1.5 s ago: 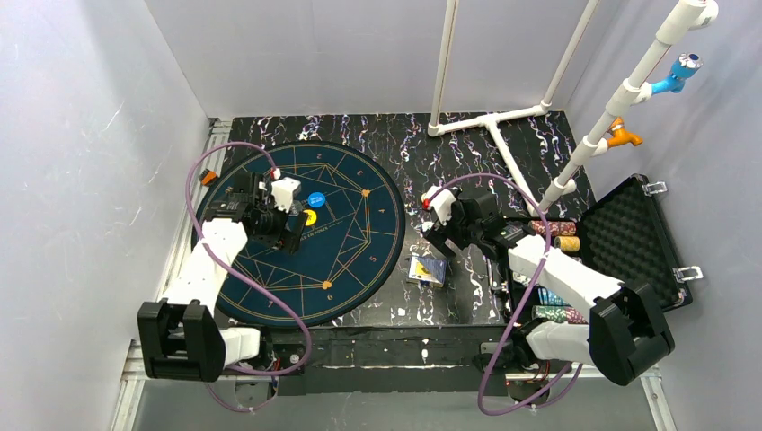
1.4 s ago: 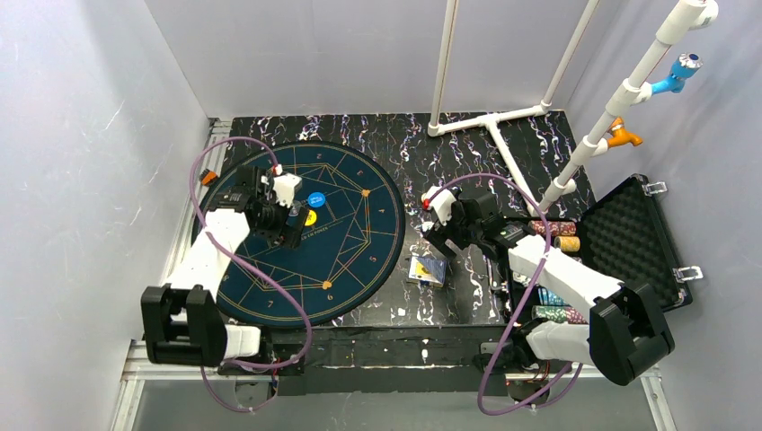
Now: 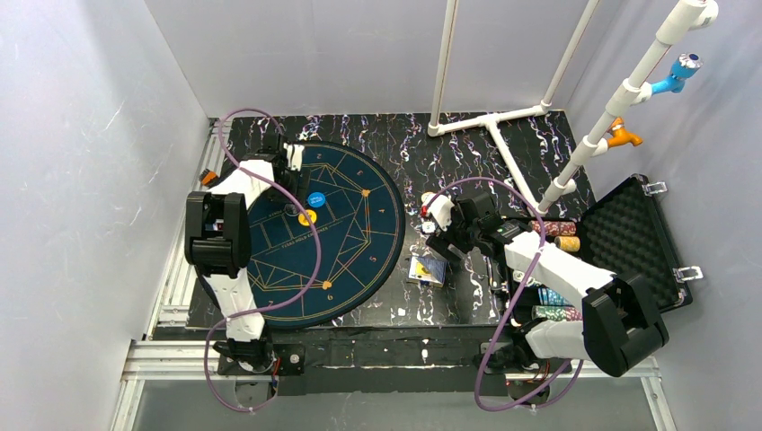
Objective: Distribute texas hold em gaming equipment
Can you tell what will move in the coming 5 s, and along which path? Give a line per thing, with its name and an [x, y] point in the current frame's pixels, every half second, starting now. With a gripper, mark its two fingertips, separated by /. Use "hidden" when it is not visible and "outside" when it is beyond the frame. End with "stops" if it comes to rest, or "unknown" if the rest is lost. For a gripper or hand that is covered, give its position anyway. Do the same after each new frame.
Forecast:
clear round dealer button: [293, 208] hidden hidden hidden hidden [314, 167] [314, 167] [314, 167] hidden hidden hidden
left gripper: [299, 201]/[286, 200] [299, 197]/[287, 195] [300, 192]/[288, 191] [297, 179]/[285, 177] [303, 163]/[291, 162] [322, 168]/[306, 165] [324, 168]/[306, 165] [322, 176]/[304, 172] [325, 204]/[306, 197] stops

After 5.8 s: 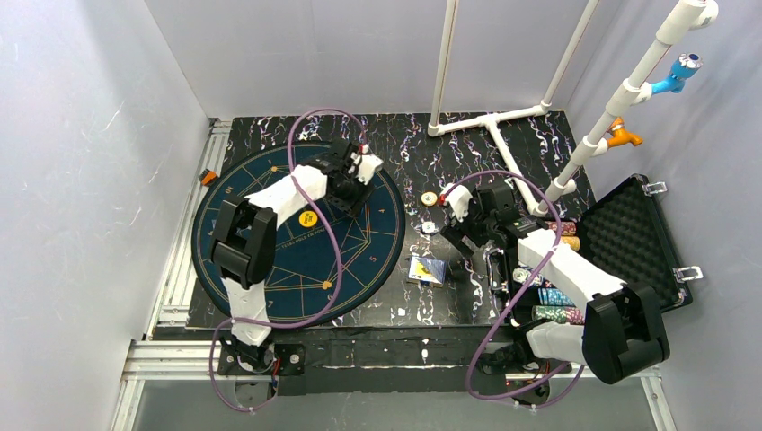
yellow round blind button: [307, 218] [307, 218] [307, 218] [307, 218] [307, 221] [306, 223] [283, 244] [274, 275] stops
left gripper: [355, 217]/[339, 208] [366, 223]/[352, 214] [357, 221]/[342, 212] [328, 210]/[310, 202] [321, 217]/[305, 211] [315, 224]/[299, 219] [290, 248]/[275, 242] [281, 276]/[265, 270] [282, 281]/[265, 273] [287, 268]/[270, 261] [294, 248]/[277, 243]

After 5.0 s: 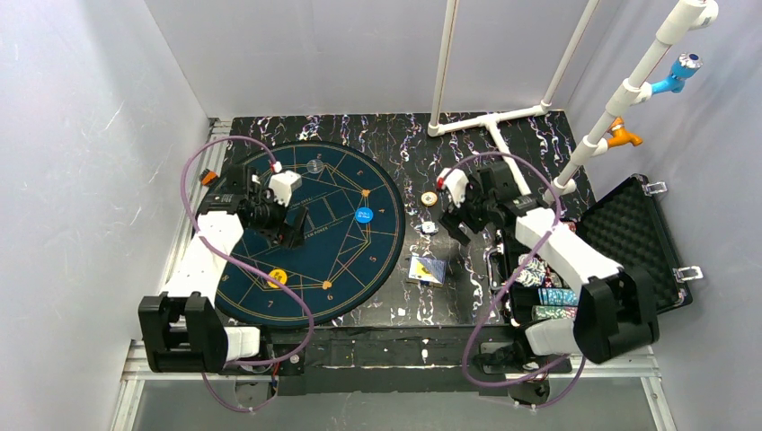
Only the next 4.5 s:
green and white poker chip: hidden [457, 214] hidden hidden hidden [435, 217] [379, 223] [323, 230] [316, 231] [316, 231]
left gripper: [294, 246]/[277, 242] [297, 232]/[285, 226] [298, 230]/[286, 224] [297, 230]/[285, 224] [292, 216]/[280, 203] [280, 194]/[268, 173] [265, 189]/[252, 171] [250, 183]/[235, 169] [257, 184]/[243, 170] [270, 187]/[257, 173]
right gripper: [442, 221]/[464, 244] [437, 204]/[460, 225] [445, 211]/[462, 221] [449, 215]/[463, 219] [438, 212]/[451, 215] [403, 210]/[417, 214] [355, 220]/[373, 227] [306, 231]/[330, 241] [343, 215]/[365, 231] [407, 190]/[426, 211]

